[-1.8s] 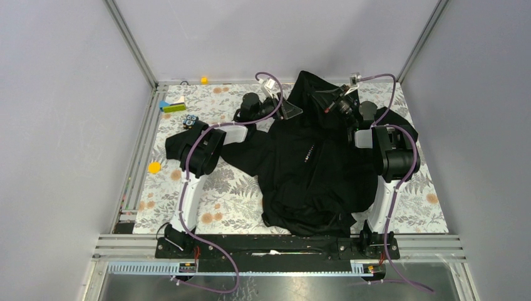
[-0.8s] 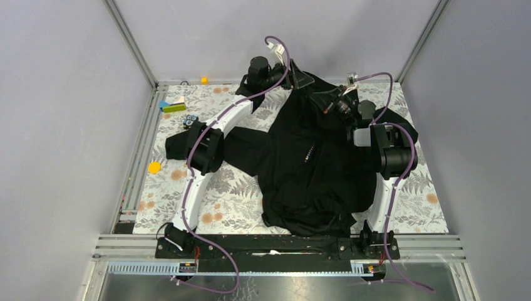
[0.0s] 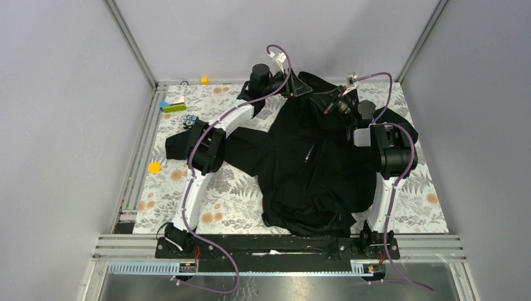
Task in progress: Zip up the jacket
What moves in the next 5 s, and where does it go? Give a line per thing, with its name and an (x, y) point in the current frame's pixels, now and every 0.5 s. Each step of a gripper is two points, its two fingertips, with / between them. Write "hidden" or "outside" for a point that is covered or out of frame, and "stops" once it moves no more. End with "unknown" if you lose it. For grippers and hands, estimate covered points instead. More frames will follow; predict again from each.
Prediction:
robot's right gripper: (309, 95)/(309, 95) (309, 95)/(309, 95) (309, 95)/(309, 95) (310, 96)/(312, 95) (316, 95)/(320, 95) (300, 107)/(305, 106) (300, 109)/(306, 108) (300, 104)/(306, 103) (301, 102)/(304, 101) (302, 101)/(302, 101) (301, 107)/(301, 107)

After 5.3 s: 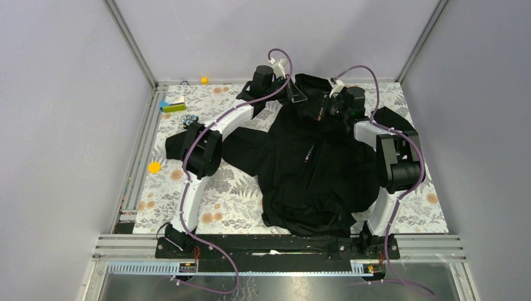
robot's left gripper: (305, 97)/(305, 97) (305, 93)/(305, 93) (305, 92)/(305, 92) (305, 92)/(306, 92) (306, 91)/(306, 91) (306, 90)/(306, 90) (306, 90)/(306, 89) (305, 95)/(305, 95) (303, 98)/(304, 98) (307, 81)/(308, 80) (284, 81)/(301, 77)
robot's right gripper: (303, 111)/(303, 111) (302, 112)/(306, 111) (300, 106)/(302, 106) (298, 104)/(301, 104) (297, 104)/(299, 103) (297, 101)/(299, 101) (297, 99)/(297, 99) (303, 113)/(303, 113) (302, 121)/(302, 121) stops

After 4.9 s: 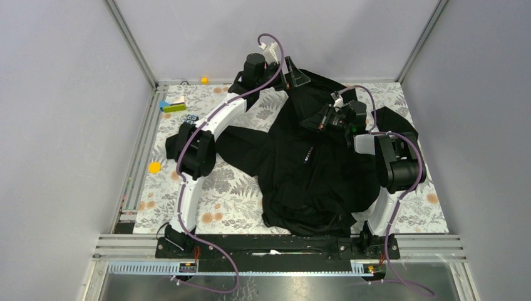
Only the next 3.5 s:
robot's left gripper: (295, 82)/(309, 79) (272, 91)/(287, 85) (299, 115)/(304, 112) (309, 91)/(309, 91) (301, 60)/(301, 59) (301, 67)/(302, 67) (302, 74)/(304, 73) (280, 101)/(297, 93)
robot's right gripper: (300, 123)/(300, 123) (300, 124)/(300, 124) (300, 125)/(300, 125) (308, 131)/(308, 131) (309, 177)/(309, 177) (313, 211)/(313, 211) (313, 216)/(316, 219) (331, 161)/(350, 167)

